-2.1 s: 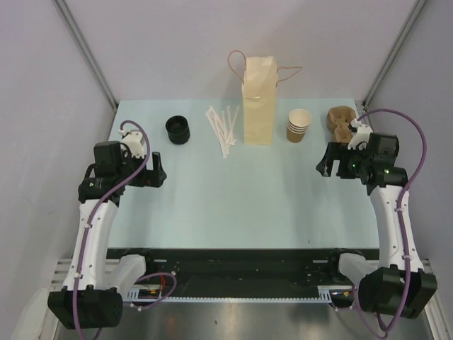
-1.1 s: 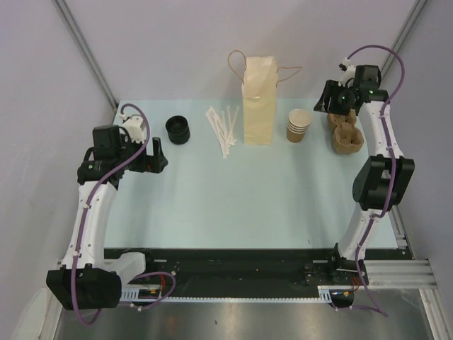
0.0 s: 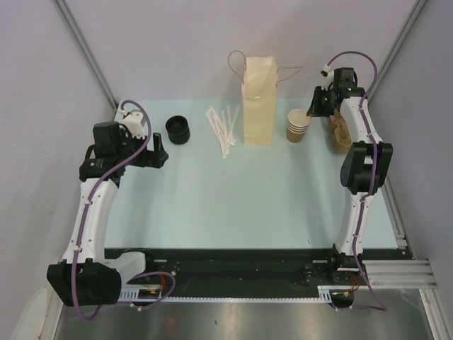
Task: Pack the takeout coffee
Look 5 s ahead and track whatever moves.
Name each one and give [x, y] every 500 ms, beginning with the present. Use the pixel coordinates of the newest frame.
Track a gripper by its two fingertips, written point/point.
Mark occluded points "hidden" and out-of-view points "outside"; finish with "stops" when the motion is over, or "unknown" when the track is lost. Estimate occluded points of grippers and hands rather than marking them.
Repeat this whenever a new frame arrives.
brown paper cup: [298, 122] [297, 121] [298, 118] [302, 110] [309, 103] [277, 153] [235, 193] [229, 200] [232, 203] stops
robot's left gripper: [144, 152]/[167, 155] [145, 152]/[168, 156] [145, 152]/[168, 156] [145, 152]/[168, 156] [145, 150]/[168, 153] [134, 145]/[156, 144] [140, 154]/[161, 153] [143, 156]/[163, 155] [143, 154]/[163, 154] [139, 122]/[160, 125] [167, 118]/[181, 122]
robot's right gripper: [307, 115]/[310, 115] [309, 116]/[309, 116] [309, 114]/[309, 114] [313, 107]/[313, 107] [334, 88]/[334, 88] [287, 147]/[287, 147] [237, 184]/[237, 184] [235, 188]/[235, 188] [231, 190]/[242, 181] [270, 139]/[288, 134] [276, 140]/[295, 135]

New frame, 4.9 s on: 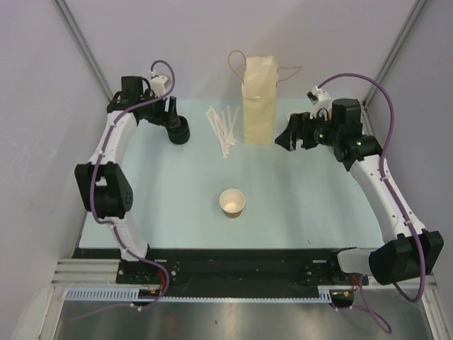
black cup lid: [177, 125] [177, 125] [177, 125] [177, 125] [177, 125] [176, 125] [179, 123] [178, 123] [179, 123] [178, 127] [191, 145]
robot's left gripper: [165, 118]/[179, 122] [176, 122]/[186, 126] [179, 123]/[187, 126] [181, 125]/[188, 127] [183, 128]/[187, 129] [186, 128]/[186, 128] [188, 124]/[188, 124] [183, 121]/[183, 122] [181, 123]/[181, 123] [181, 125]/[182, 126] [197, 156]/[197, 156]
robot's right gripper: [276, 140]/[295, 135] [280, 140]/[298, 137] [278, 142]/[295, 139] [277, 143]/[294, 140] [277, 144]/[293, 141] [276, 143]/[293, 140] [276, 143]/[292, 140] [276, 143]/[292, 140] [276, 143]/[292, 140] [275, 144]/[291, 140] [269, 151]/[282, 142]

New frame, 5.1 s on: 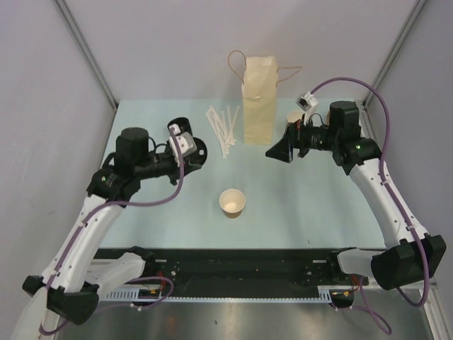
black cup lid: [195, 151] [207, 154] [212, 148] [214, 146] [216, 147] [219, 148] [220, 152] [217, 191] [232, 200] stops
robot's left gripper: [201, 165]/[201, 165] [213, 169]/[213, 169] [220, 163]/[220, 163] [221, 162]/[221, 162] [223, 163]/[223, 163] [224, 164]/[224, 164] [202, 155]/[212, 175] [161, 157]/[182, 164] [168, 173]/[184, 170] stops
robot's right gripper: [266, 153]/[278, 144] [241, 157]/[241, 155] [234, 149]/[230, 149] [229, 145]/[225, 148] [227, 146]/[224, 148] [224, 147]/[224, 147] [226, 146]/[226, 146] [218, 193]/[218, 193] [233, 207]/[233, 207] [237, 206]/[237, 206] [233, 204]/[233, 204]

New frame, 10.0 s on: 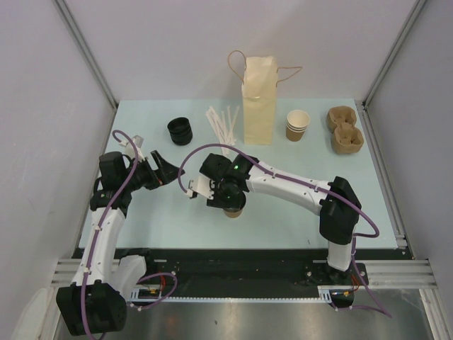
robot's left gripper: [169, 176]/[183, 171] [169, 176]/[183, 171] [177, 174]/[186, 172] [217, 188]/[217, 188] [229, 197]/[229, 197] [229, 201]/[229, 201] stops
robot's right gripper: [231, 210]/[232, 205] [231, 213]/[232, 202] [235, 187]/[237, 180] [244, 187]/[244, 187] [238, 193]/[238, 193] [235, 199]/[235, 199] stops

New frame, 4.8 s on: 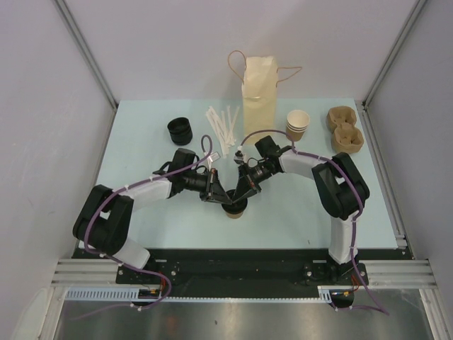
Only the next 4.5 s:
brown paper cup: [234, 204] [234, 204] [235, 204] [235, 203] [235, 203] [235, 203] [233, 202] [228, 200] [224, 199] [222, 200]
black cup lid: [234, 201] [234, 201] [235, 201] [235, 200] [235, 200] [235, 200] [233, 199] [228, 196] [224, 196] [222, 197]
robot's left gripper: [231, 203]/[231, 203] [232, 203]/[232, 203] [232, 201]/[233, 201] [226, 188]/[229, 188] [214, 184]/[217, 183] [213, 182]/[216, 181] [212, 182]/[215, 181] [208, 182]/[212, 181] [202, 184]/[206, 181] [200, 188]/[203, 186]
robot's right gripper: [233, 201]/[233, 201] [233, 201]/[233, 201] [232, 197]/[232, 197] [243, 192]/[244, 192] [253, 211]/[255, 211] [249, 212]/[250, 213] [245, 207]/[246, 207] [239, 199]/[240, 200] [232, 193]/[233, 194] [242, 191]/[242, 192]

